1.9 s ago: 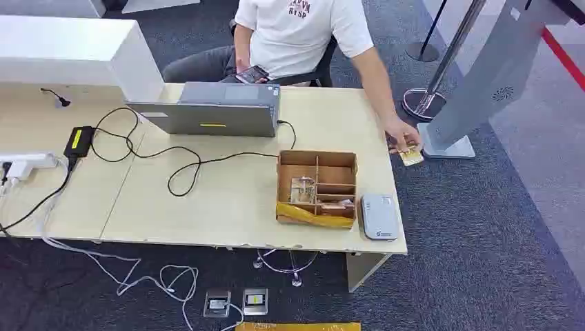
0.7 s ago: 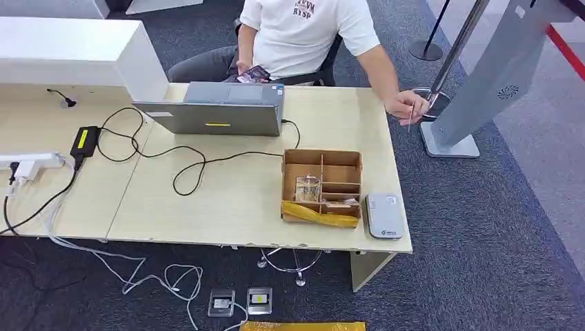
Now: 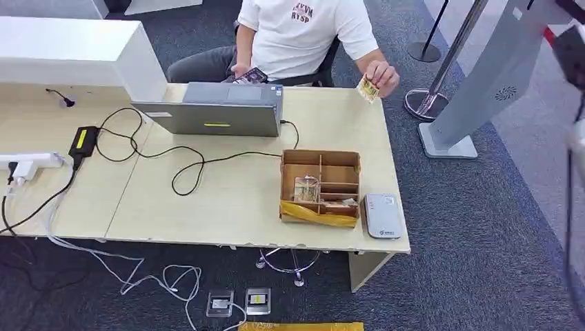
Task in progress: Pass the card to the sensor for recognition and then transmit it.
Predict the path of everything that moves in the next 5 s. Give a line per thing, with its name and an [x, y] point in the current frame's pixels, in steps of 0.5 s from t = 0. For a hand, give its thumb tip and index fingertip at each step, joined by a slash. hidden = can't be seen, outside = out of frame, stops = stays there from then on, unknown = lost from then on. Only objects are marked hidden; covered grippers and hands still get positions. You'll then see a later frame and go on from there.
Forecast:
yellow and white card: [368, 89] [371, 85] [394, 73] [385, 93] [379, 104] hidden hidden hidden [403, 187] [381, 198] [373, 200]
black smartphone: [251, 77] [251, 75] [252, 76] [252, 76] [251, 76] [251, 76] [250, 76] [225, 76] [199, 77] hidden hidden
five-fingered robot hand: outside [485, 58]/[518, 1] [405, 93]/[422, 23] [388, 104]/[399, 41] [374, 108]/[381, 65] [369, 108]/[376, 89] [369, 114]/[376, 98] [388, 150]/[394, 136] [406, 186]/[413, 174] [382, 193]/[387, 182] [375, 197]/[380, 186]
human hand on the left: [245, 71]/[237, 79] [246, 69]/[236, 76] [247, 69]/[237, 77] [246, 69]/[236, 77] [246, 69]/[235, 77] [246, 69]/[235, 77] [245, 69]/[234, 77] [229, 72]/[213, 75] [213, 75]/[193, 72] outside outside
human hand on the right: [365, 79]/[369, 78] [367, 73]/[369, 74] [377, 69]/[384, 67] [370, 88]/[377, 88] [363, 100]/[370, 104] [343, 103]/[346, 105] [303, 105]/[296, 101] [302, 107]/[293, 104] [300, 109]/[291, 107] stops

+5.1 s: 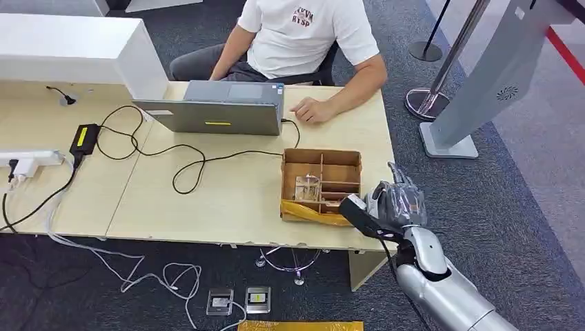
yellow and white card: [371, 200] [377, 201] [377, 201] [374, 201] [384, 183] [410, 136] [420, 101] [409, 88] [403, 99] [327, 115] [324, 127]
five-fingered robot hand: [374, 198]/[378, 187] [380, 201]/[387, 190] [380, 201]/[387, 190] [377, 202]/[384, 191] [387, 182]/[394, 171] [414, 133]/[422, 120] [421, 99]/[429, 83] [411, 87]/[418, 72] [405, 97]/[412, 84] [412, 99]/[429, 52] [370, 128]/[371, 80]
human hand on the right: [300, 112]/[291, 111] [300, 112]/[291, 112] [300, 113]/[291, 112] [300, 114]/[291, 113] [301, 115]/[291, 113] [302, 115]/[292, 112] [368, 108]/[367, 129] [402, 89]/[410, 96] [401, 96]/[407, 104] [333, 113]/[331, 119] [332, 124]/[336, 134]

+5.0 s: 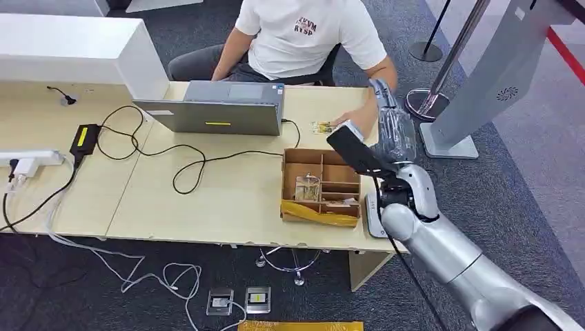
brown patterned card: [339, 202] hidden [339, 202] [339, 202] [339, 202] [339, 202] [339, 202] [338, 203] [344, 194] [361, 171] [378, 147]
five-fingered robot hand: [370, 128]/[371, 80] [352, 179]/[346, 133] [337, 200]/[342, 154] [329, 218]/[335, 172] [334, 222]/[338, 176] [340, 218]/[346, 168] [337, 217]/[341, 173] [336, 213]/[337, 186] [344, 199]/[345, 187] [361, 175]/[360, 164] [378, 151]/[375, 140]

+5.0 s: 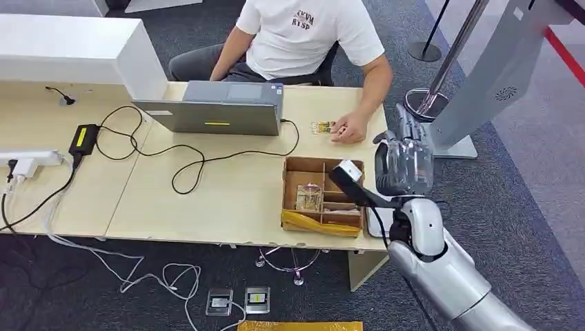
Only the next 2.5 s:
brown patterned card: [378, 147] [388, 109] [385, 92] [371, 94] [311, 135] [303, 136]
cardboard box with dividers: [323, 197] [323, 197] [323, 197] [323, 197] [323, 193] [323, 180]
five-fingered robot hand: [378, 151]/[375, 140] [397, 111]/[399, 97] [395, 91]/[399, 75] [373, 100]/[388, 47] [388, 110]/[404, 51] [421, 109]/[461, 51]
human hand on the right: [332, 130]/[332, 140] [376, 113]/[391, 117] [376, 98]/[383, 104] [361, 99]/[357, 109] [318, 132]/[317, 149] [311, 139]/[314, 151]

